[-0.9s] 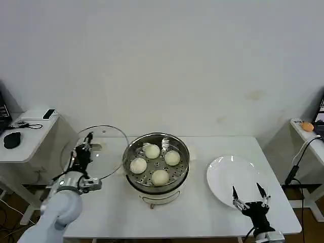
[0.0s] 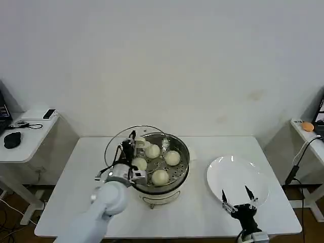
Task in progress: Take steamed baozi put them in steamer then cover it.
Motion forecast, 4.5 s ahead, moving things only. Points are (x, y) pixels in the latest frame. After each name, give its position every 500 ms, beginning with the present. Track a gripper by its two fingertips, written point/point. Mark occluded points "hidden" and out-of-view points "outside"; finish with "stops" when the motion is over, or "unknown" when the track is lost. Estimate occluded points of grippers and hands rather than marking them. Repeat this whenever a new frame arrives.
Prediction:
glass lid with cream handle: (136, 151) (151, 155) (155, 158) stops
robot's left gripper: (137, 133)/(137, 133) (152, 137)/(152, 137) (157, 140)/(157, 140) (159, 140)/(159, 140) (160, 140)/(160, 142) (158, 134)/(159, 148) (151, 137)/(154, 152) (131, 141)/(142, 155) (75, 154)/(98, 158) (59, 177)/(82, 177)
robot's right gripper: (225, 188)/(244, 185) (222, 188)/(241, 185) (219, 189)/(238, 186) (218, 190)/(237, 186) (217, 190)/(235, 186) (216, 191)/(234, 186) (216, 192)/(234, 188) (214, 192)/(232, 188) (212, 194)/(231, 189) (209, 195)/(228, 190)

